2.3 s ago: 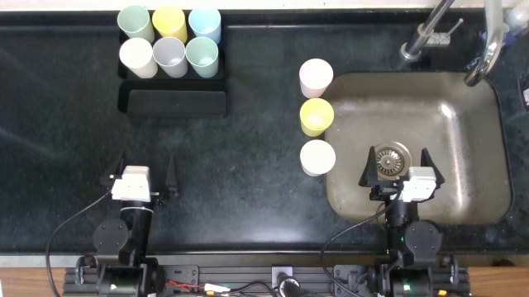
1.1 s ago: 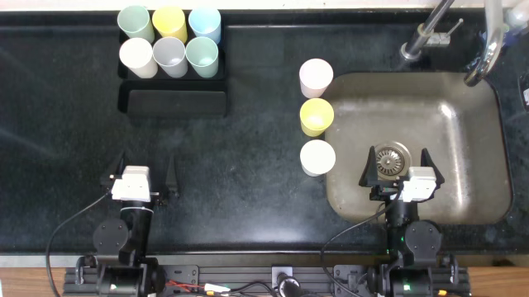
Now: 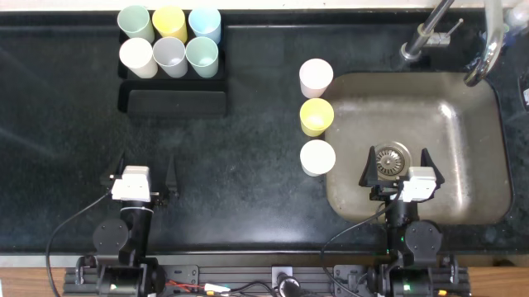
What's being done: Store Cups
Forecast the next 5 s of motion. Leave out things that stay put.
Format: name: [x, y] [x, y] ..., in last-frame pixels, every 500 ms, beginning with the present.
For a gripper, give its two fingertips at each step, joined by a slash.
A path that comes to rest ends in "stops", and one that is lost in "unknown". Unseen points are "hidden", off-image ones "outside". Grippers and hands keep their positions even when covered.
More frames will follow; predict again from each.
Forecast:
pink cup: [316, 78] [316, 78] [316, 78] [316, 78] [316, 78] [316, 78] [313, 75] [298, 62] [221, 52] [121, 62] [126, 83]
robot's left gripper: [125, 152]/[170, 155] [129, 133]/[173, 134] [226, 25]/[270, 18] [283, 61]/[326, 62] [272, 70]/[312, 66] [273, 77]/[311, 72] [272, 80]/[309, 74] [291, 74]/[292, 74] [189, 39]/[189, 39] [97, 92]/[97, 91] [107, 95]/[108, 95]

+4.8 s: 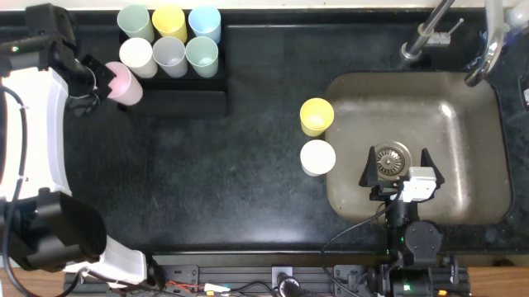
pink cup: [122, 83] [131, 83] [133, 86] [133, 88] stops
robot's left gripper: [105, 96]/[105, 96] [114, 95]/[114, 94] [119, 98]/[120, 97] [116, 99]/[116, 99] [119, 98]/[120, 97] [107, 118]/[134, 88] [147, 81]/[185, 54] [276, 115]/[319, 115] [277, 123]/[318, 124] [276, 116]/[316, 115] [293, 113]/[303, 112]

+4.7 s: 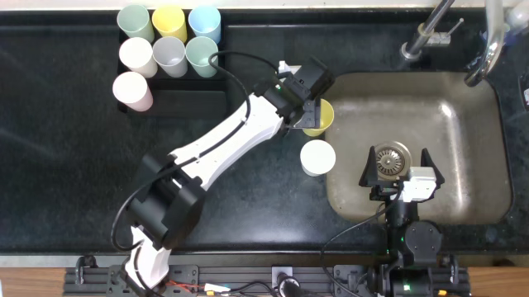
yellow cup: [317, 117] [312, 114] [220, 83] [189, 83] [164, 84] [167, 87] [169, 90] stops
robot's left gripper: [280, 116]/[310, 115] [298, 112]/[298, 112] [206, 89]/[207, 89] [140, 98]/[141, 97] [151, 96]/[151, 95] [155, 96]/[156, 96] [158, 99]/[158, 98] [146, 113]/[170, 84] [116, 93]/[143, 53] [74, 198]/[111, 167] [71, 150]/[124, 146]

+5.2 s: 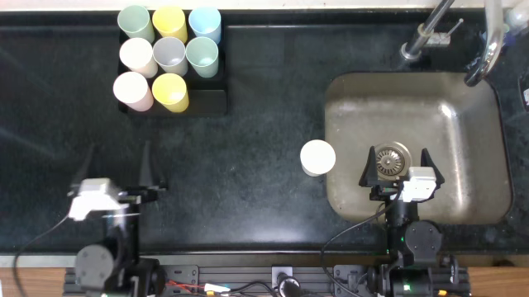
robot's left gripper: [97, 143]/[146, 141] [131, 150]/[173, 152] stops
robot's right gripper: [376, 149]/[424, 151] [376, 149]/[424, 151] [376, 149]/[424, 151] [376, 149]/[424, 151] [376, 149]/[424, 151] [375, 149]/[421, 151] [371, 144]/[420, 142] [351, 144]/[396, 129] [323, 158]/[356, 134] stops

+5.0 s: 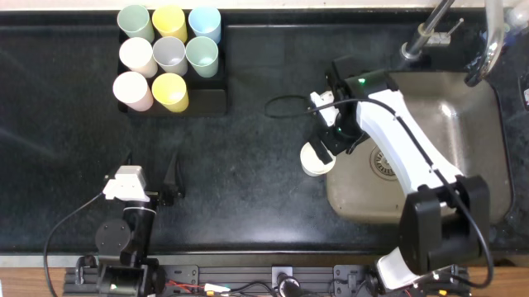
white cup: [317, 158] [275, 113] [233, 68] [202, 46] [201, 70] [205, 83] [208, 88] [210, 92] stops
robot's right gripper: [325, 158]/[356, 136] [338, 148]/[339, 148] [285, 72]/[286, 72] [217, 33]/[217, 33] [221, 61]/[221, 61] [224, 78]/[224, 78] [226, 79]/[226, 79] [229, 89]/[229, 89] [227, 92]/[227, 92] [230, 89]/[230, 89] [226, 84]/[227, 84]

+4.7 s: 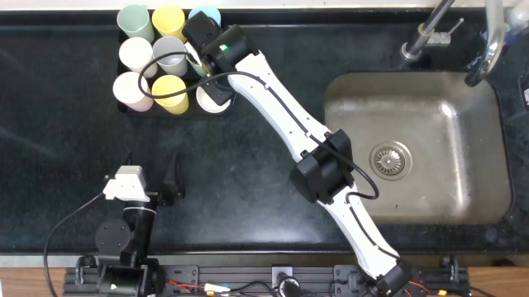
robot's right gripper: [230, 88]/[230, 88] [227, 84]/[227, 84] [229, 86]/[229, 86] [221, 99]/[240, 79] [217, 102]/[244, 74] [223, 62]/[258, 33] [309, 35]/[364, 20] [364, 130]/[412, 141] [373, 182]/[418, 198] [406, 149]/[446, 176] [397, 166]/[428, 190]

